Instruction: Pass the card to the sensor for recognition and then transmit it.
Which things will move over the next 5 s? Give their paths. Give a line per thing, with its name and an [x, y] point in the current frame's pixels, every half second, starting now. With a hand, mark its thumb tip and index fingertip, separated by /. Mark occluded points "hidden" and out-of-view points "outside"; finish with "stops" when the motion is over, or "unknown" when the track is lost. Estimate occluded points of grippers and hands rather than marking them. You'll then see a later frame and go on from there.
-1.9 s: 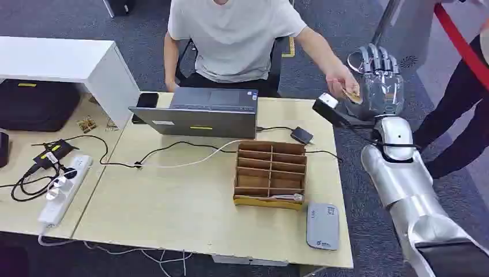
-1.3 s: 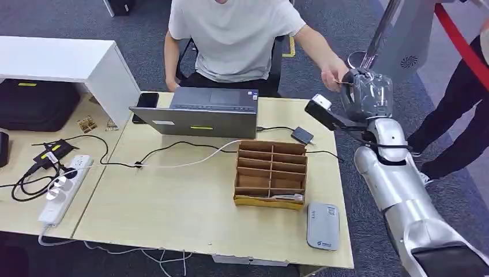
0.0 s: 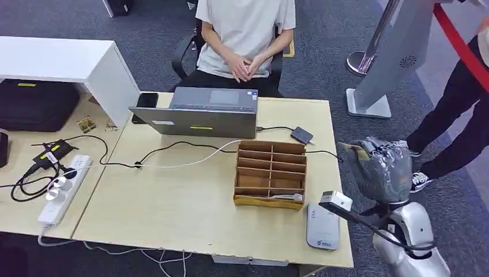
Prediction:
yellow card: [353, 150] [342, 175] [332, 199] [325, 213] [321, 220] [317, 225] [323, 175] [320, 96] [312, 88] [296, 93] [267, 83]
robot hand: [352, 152]/[361, 146] [341, 175]/[348, 170] [331, 199]/[335, 193] [323, 213]/[327, 207] [319, 220]/[322, 213] [315, 226]/[318, 219] [321, 176]/[325, 170] [318, 97]/[323, 90] [312, 92]/[316, 82] [304, 104]/[307, 83] [298, 113]/[300, 75]
human hand on the left: [251, 64]/[249, 79] [247, 62]/[244, 78] [242, 61]/[240, 76] [241, 61]/[238, 76] [241, 61]/[238, 76] [242, 61]/[238, 76] [249, 61]/[248, 77] [287, 64]/[291, 80] [310, 85]/[309, 93] [294, 89]/[294, 96] [268, 74]/[266, 82]
human hand on the right: [249, 66]/[247, 78] [244, 65]/[244, 77] [240, 65]/[240, 76] [238, 65]/[240, 76] [238, 65]/[240, 76] [238, 66]/[239, 76] [240, 67]/[242, 78] [248, 71]/[249, 84] stops

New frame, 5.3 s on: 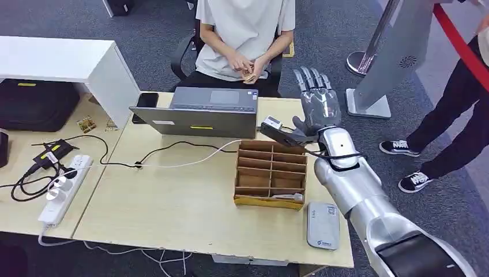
robot hand: [295, 119]/[296, 70] [293, 133]/[304, 86] [311, 186]/[324, 148] [314, 208]/[321, 167] [304, 219]/[304, 178] [291, 222]/[290, 182] [280, 220]/[279, 182] [283, 206]/[285, 166] [283, 202]/[286, 161] [283, 208]/[285, 167] [284, 198]/[285, 190]
human hand on the left: [252, 65]/[250, 73] [244, 64]/[242, 77] [245, 64]/[243, 75] [245, 64]/[243, 75] [245, 64]/[242, 76] [245, 64]/[241, 76] [244, 64]/[241, 77] stops
human hand on the right: [251, 73]/[246, 81] [244, 66]/[242, 77] [245, 66]/[243, 76] [245, 66]/[243, 76] [244, 66]/[243, 77] [243, 66]/[242, 77] stops

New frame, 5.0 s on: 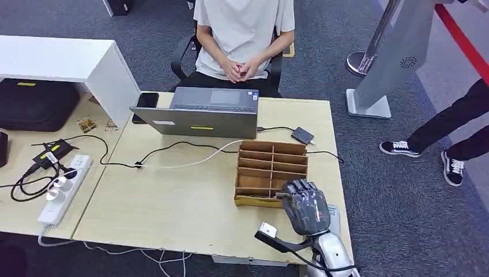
yellow card: hidden hidden hidden hidden [254, 80] [254, 80] [252, 78] [245, 71] hidden hidden hidden
yellow patterned card: [286, 196] [285, 195] [286, 182] [289, 148] [295, 102] [282, 77] [255, 75] [245, 70] hidden hidden hidden
robot hand: [284, 198]/[285, 190] [284, 197]/[284, 191] [286, 183]/[287, 177] [290, 146]/[293, 139] [297, 105]/[300, 96] [293, 98]/[297, 69] [308, 109]/[310, 62] [387, 125]/[396, 77] outside outside outside
human hand on the left: [242, 65]/[239, 80] [243, 65]/[239, 79] [245, 64]/[242, 78] [257, 75]/[259, 90] [284, 83]/[287, 94] [281, 74]/[283, 82] [253, 70]/[251, 81] [243, 68]/[240, 81] [245, 63]/[243, 76] stops
human hand on the right: [241, 69]/[241, 80] [241, 69]/[241, 80] [244, 69]/[243, 80] [253, 70]/[250, 81] [252, 74]/[252, 84] [250, 77]/[251, 86] [251, 74]/[250, 84] [247, 70]/[244, 81] [245, 65]/[244, 77] stops

